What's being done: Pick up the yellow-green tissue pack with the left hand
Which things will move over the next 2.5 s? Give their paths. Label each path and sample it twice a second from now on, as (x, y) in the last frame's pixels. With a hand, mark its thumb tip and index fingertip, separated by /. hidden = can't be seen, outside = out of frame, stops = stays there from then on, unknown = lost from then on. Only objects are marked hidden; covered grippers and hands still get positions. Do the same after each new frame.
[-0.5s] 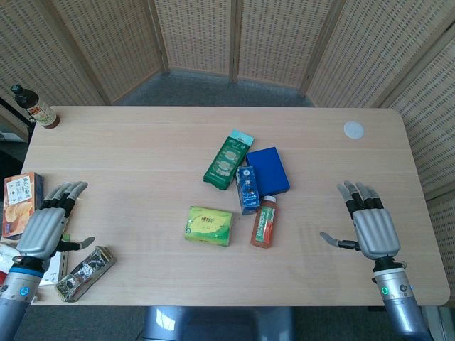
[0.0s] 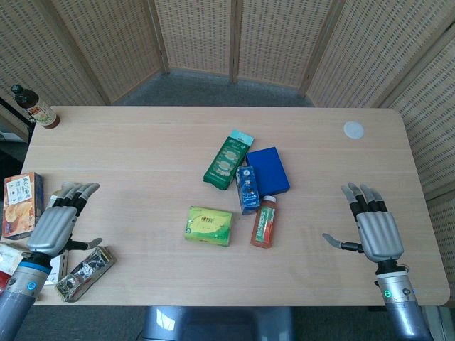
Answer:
yellow-green tissue pack: (208, 226) (208, 226) (208, 226) (208, 228) (202, 214) (193, 190)
left robot hand: (102, 239)/(98, 185) (134, 245)/(142, 195) (188, 243)/(202, 198) (205, 242)/(215, 205) (207, 223)/(210, 194) (200, 200)/(200, 170)
right robot hand: (323, 234)/(342, 187) (318, 244)/(334, 195) (323, 247)/(339, 196) (331, 247)/(350, 197) (336, 246)/(355, 196) (338, 243)/(358, 193)

